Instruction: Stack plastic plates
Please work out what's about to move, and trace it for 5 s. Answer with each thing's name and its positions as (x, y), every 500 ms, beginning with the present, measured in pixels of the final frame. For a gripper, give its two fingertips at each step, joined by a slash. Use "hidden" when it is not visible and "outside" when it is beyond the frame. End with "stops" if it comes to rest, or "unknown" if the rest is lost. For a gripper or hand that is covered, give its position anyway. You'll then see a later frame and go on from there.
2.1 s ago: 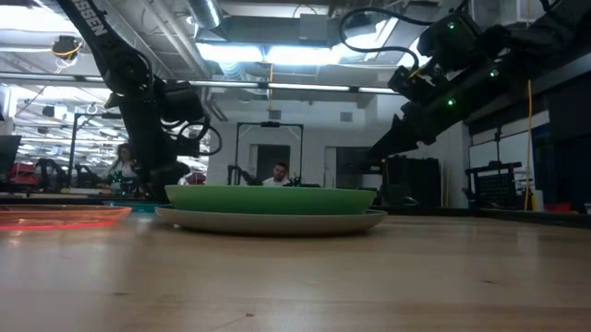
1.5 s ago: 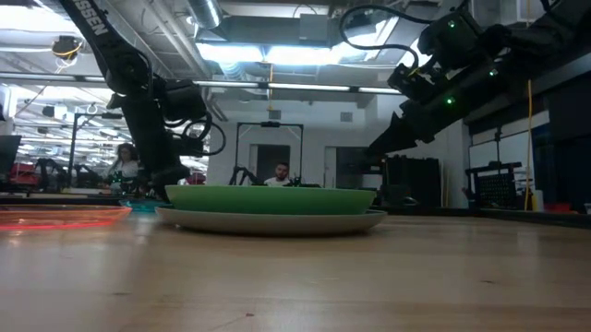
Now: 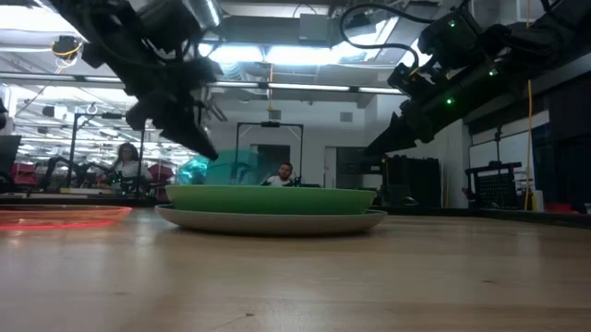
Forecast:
translucent teal plate: (218, 172) (244, 170) (270, 168) hidden hidden hidden hidden hidden hidden hidden hidden
robot's left gripper: (216, 157)/(216, 157) (232, 80)/(232, 80) (242, 131)/(240, 131) (230, 142)/(222, 141) (170, 141)/(164, 137) (132, 163)/(125, 160) (152, 168)/(149, 165) (139, 182)/(138, 175) (119, 206)/(118, 199) (116, 210)/(113, 204) (107, 222)/(104, 220)

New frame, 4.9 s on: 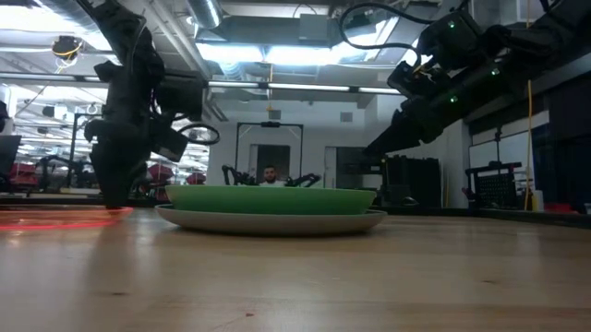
translucent orange plate: (51, 218) (73, 215) (72, 212) (100, 181) (219, 136) (291, 146) (301, 169) hidden hidden hidden hidden
opaque green deep plate: (271, 201) (279, 202) (284, 202) stops
large beige plate: (271, 220) (279, 220) (284, 220) stops
robot's left gripper: (113, 217)/(109, 214) (129, 210)/(128, 210) (113, 205)/(113, 205) (109, 182)/(109, 182) (229, 120)/(229, 120) (281, 140)/(281, 140) (276, 156)/(277, 154) (225, 133)/(222, 128) (136, 141)/(125, 133) (94, 163)/(80, 156) (49, 168)/(25, 158)
robot's right gripper: (364, 150)/(365, 150) (364, 151)/(365, 151) (365, 151)/(366, 151) (364, 151)/(365, 151) (364, 150)/(365, 150) (363, 149)/(364, 149) (363, 149)/(364, 149) (363, 149)/(364, 150) (363, 149)/(364, 150) (360, 144)/(362, 145) (358, 139)/(359, 140)

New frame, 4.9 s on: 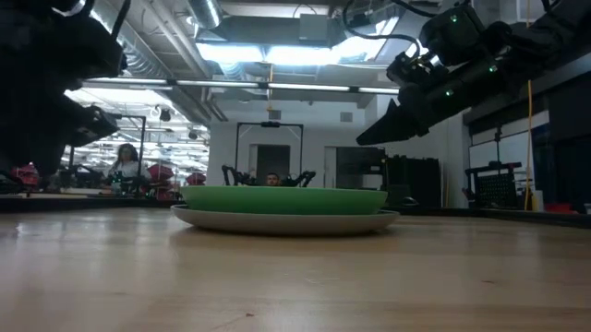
translucent green plate: hidden hidden hidden hidden hidden hidden (13, 201) (81, 184) (204, 127) (280, 150) (296, 175)
robot's left gripper: (43, 172)/(19, 163) (48, 170)/(26, 158) outside outside outside outside (1, 186)/(1, 185) (113, 156)/(113, 156) (206, 109)/(206, 109) (265, 124)/(265, 123) (266, 167)/(267, 166)

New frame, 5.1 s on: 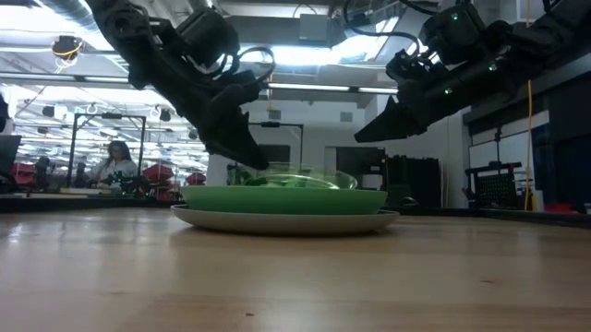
robot's left gripper: (264, 167)/(265, 166) (252, 125)/(252, 121) (225, 103)/(223, 98) (189, 119)/(188, 117) (182, 113)/(182, 112) (182, 112)/(182, 112) (178, 103)/(178, 102) (161, 96)/(161, 95) (159, 90)/(159, 89) stops
robot's right gripper: (355, 135)/(357, 137) (352, 130)/(356, 132) (362, 124)/(363, 126) (376, 136)/(376, 136) (403, 121)/(403, 121) (438, 122)/(438, 122) (454, 104)/(454, 104) stops

